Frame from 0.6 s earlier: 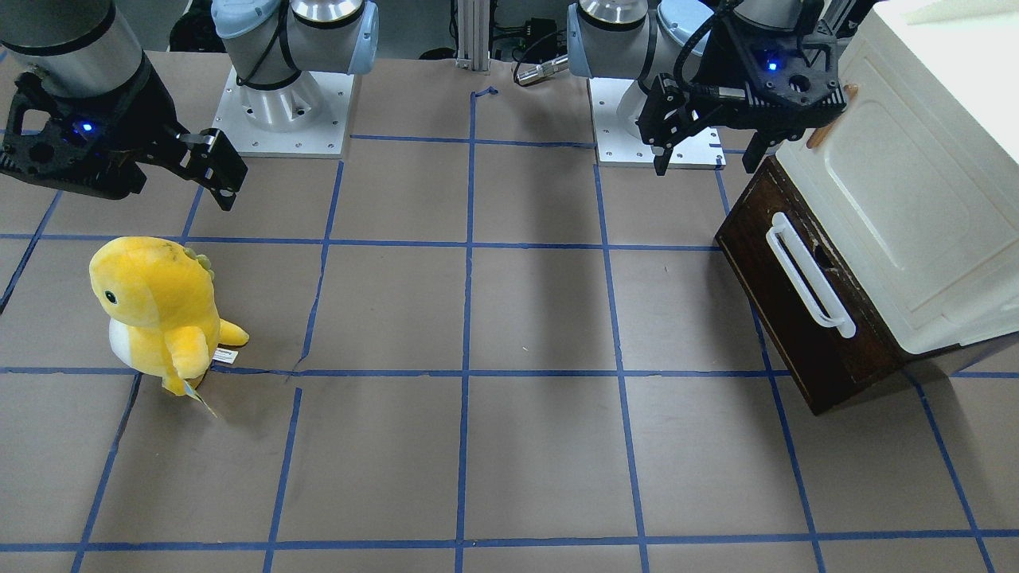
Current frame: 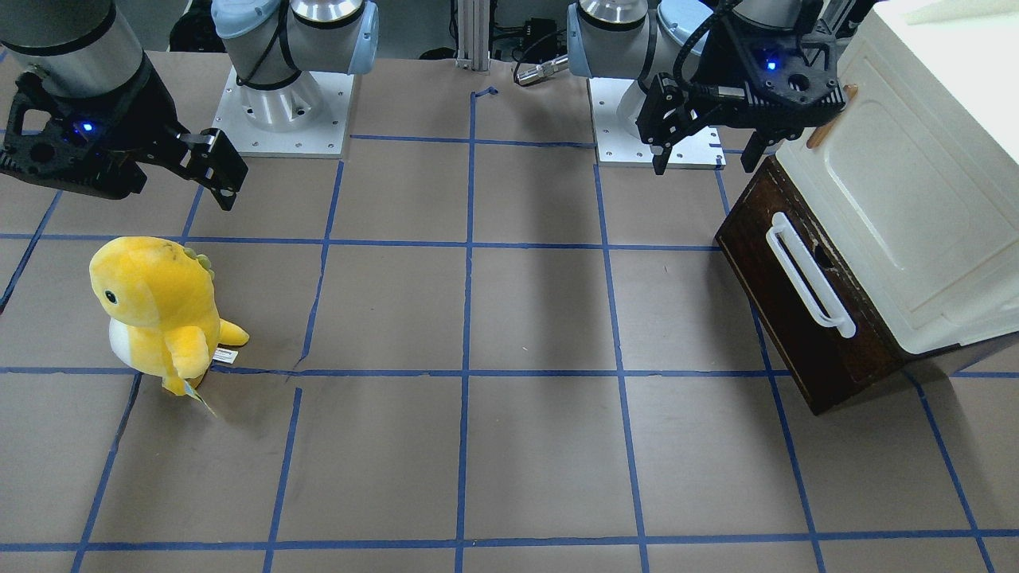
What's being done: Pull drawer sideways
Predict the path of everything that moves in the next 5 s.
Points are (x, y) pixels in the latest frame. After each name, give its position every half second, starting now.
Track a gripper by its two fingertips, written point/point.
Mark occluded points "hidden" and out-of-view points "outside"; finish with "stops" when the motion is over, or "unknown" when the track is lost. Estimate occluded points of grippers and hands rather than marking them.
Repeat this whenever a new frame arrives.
dark wooden drawer with white handle: (874, 272) (874, 272) (874, 272) (874, 272) (874, 272) (874, 272) (874, 272) (874, 272) (874, 272) (863, 274) (846, 277)
robot's left gripper: (741, 168)/(661, 172) (741, 167)/(661, 171) (734, 164)/(655, 171) (708, 198)/(632, 212) (713, 223)/(652, 242) (750, 234)/(699, 257) (806, 241)/(760, 265) (809, 256)/(771, 274) (804, 260)/(787, 268) (799, 261)/(789, 266) (778, 265)/(768, 270)

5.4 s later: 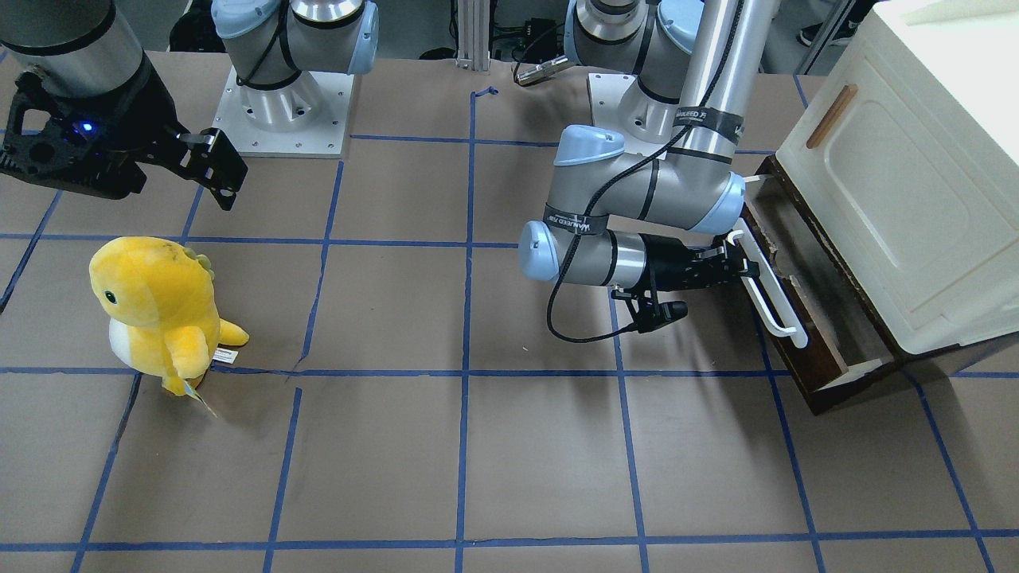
dark wooden drawer with white handle: (831, 280) (818, 282) (805, 284) (792, 286) stops
robot's left gripper: (758, 270)/(749, 274) (735, 274)/(726, 279) (724, 275)/(716, 279) (719, 275)/(710, 279) (722, 262)/(687, 282) (688, 218)/(628, 243) (665, 149)/(592, 164) (700, 142)/(624, 149) (735, 149)/(659, 153) stops

